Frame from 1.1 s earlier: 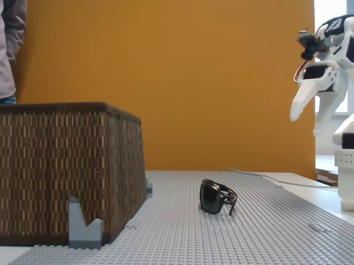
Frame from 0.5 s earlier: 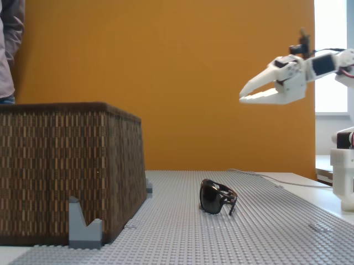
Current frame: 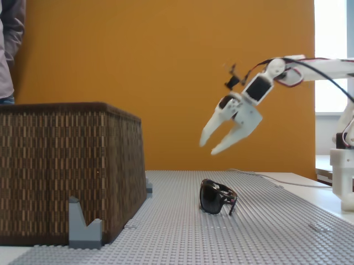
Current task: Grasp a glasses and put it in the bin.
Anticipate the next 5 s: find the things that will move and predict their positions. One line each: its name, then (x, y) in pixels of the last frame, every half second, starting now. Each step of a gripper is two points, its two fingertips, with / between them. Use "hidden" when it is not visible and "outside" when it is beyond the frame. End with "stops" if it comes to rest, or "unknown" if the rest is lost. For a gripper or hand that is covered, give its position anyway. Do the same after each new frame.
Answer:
dark sunglasses: (217, 197) (217, 197) (211, 198) (203, 197) (199, 197) (201, 198) (175, 149) (141, 89) hidden hidden hidden
gripper: (210, 155)/(202, 149) (223, 183)/(209, 177) (217, 203)/(201, 197) (207, 191)/(188, 182) (187, 192)/(170, 181) (188, 202)/(184, 199) (169, 149)/(169, 149) (157, 27)/(157, 27) (113, 92)/(110, 76) (133, 81)/(127, 61) (223, 86)/(218, 64)

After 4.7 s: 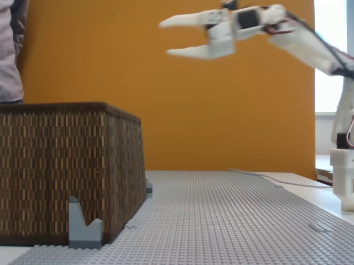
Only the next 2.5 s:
gripper: (169, 49)/(164, 29) (236, 105)/(231, 86) (243, 121)/(237, 103) (246, 124)/(240, 106) (240, 76)/(243, 60) (242, 73)/(245, 58)

